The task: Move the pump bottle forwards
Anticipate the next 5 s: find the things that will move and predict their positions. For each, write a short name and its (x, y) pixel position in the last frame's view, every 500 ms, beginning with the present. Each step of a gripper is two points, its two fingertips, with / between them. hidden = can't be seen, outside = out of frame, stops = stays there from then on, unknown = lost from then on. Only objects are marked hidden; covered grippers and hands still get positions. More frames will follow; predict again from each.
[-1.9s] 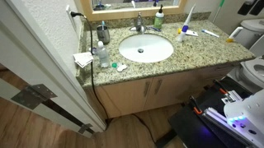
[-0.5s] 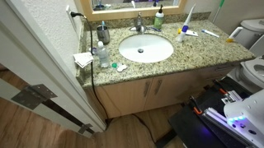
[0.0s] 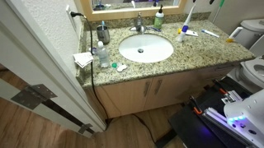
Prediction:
gripper: (210, 2)/(194, 1) (203, 5)/(189, 5) (190, 2)/outside (185, 4)/(172, 1) outside (178, 3)/(167, 1) (174, 5)/(163, 3) (172, 6)/(161, 4) (170, 8)/(160, 6) (168, 10)/(159, 8) (164, 10)/(160, 9)

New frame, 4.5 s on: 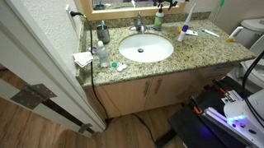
gripper: (168, 10)/(159, 7) (164, 10)/(160, 9) (163, 10)/(160, 9) (165, 4)/(162, 3) outside (174, 2)/outside (169, 7)/(159, 6) (168, 7)/(157, 6) (167, 7)/(156, 5) (167, 7)/(156, 6) (165, 10)/(155, 9)

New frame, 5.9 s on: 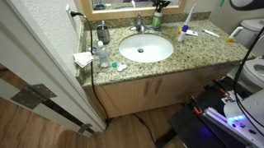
green pump bottle: (157, 19) (157, 19) (157, 19) (157, 19) (158, 19) (157, 19) (159, 13) (166, 11) (168, 16) (168, 22) (167, 25)
gripper: (160, 11)/(156, 10) (162, 9)/(155, 9) (165, 10)/(155, 9) (163, 11)/(157, 11) (162, 12)/(157, 11) (161, 12)/(158, 11) (163, 7)/(159, 7) outside (174, 12)/(170, 11) (173, 14)/(170, 13) (172, 17)/(168, 16)

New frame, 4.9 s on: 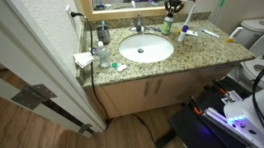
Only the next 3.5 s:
gripper: (172, 17)/(168, 16) (171, 17)/(168, 16) (171, 18)/(168, 17) (172, 18)/(168, 17) (172, 18)/(168, 17) (172, 19)/(168, 18) (174, 20)/(167, 18) (177, 21)/(166, 18)

